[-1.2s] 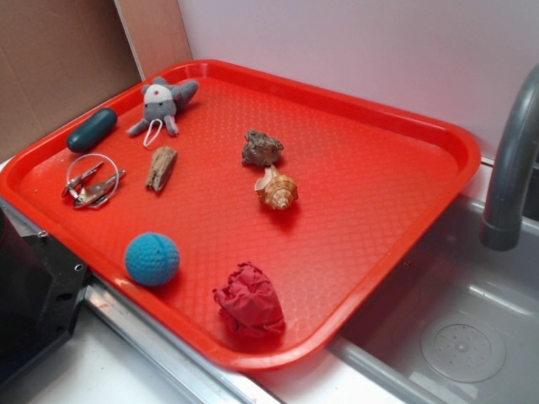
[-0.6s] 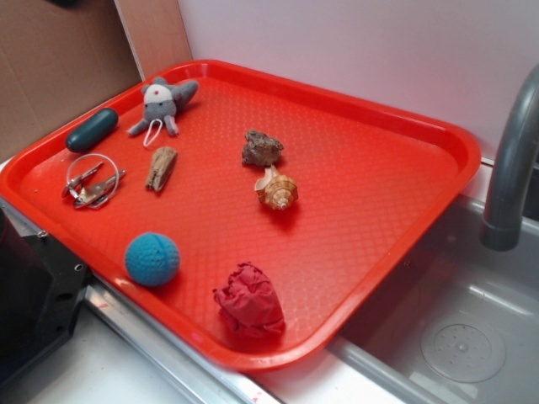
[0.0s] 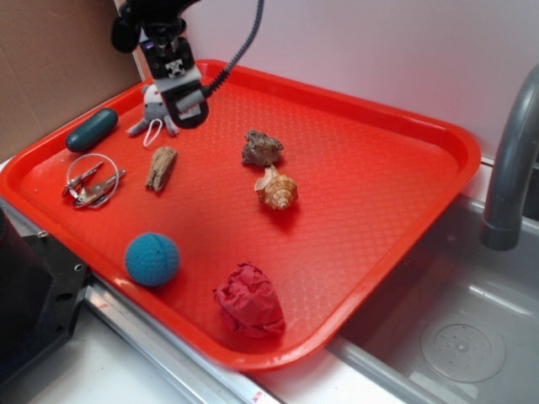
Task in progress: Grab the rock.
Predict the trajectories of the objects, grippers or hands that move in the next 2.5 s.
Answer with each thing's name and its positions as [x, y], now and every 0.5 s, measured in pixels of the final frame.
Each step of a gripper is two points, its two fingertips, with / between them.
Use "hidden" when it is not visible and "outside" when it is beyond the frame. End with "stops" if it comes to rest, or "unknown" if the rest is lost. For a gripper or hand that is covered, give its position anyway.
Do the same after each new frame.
rough gray-brown rock: [262, 148] [262, 148] [265, 148] [278, 140] [260, 131] [242, 122]
tan spiral seashell: [276, 189] [277, 189] [280, 189] [331, 170] [334, 167] [336, 163]
robot's right gripper: [186, 78]/[208, 117] [214, 109]/[231, 146] [246, 146]/[257, 184] [273, 146]/[287, 180] [283, 135]/[298, 163] [251, 135]/[271, 161]

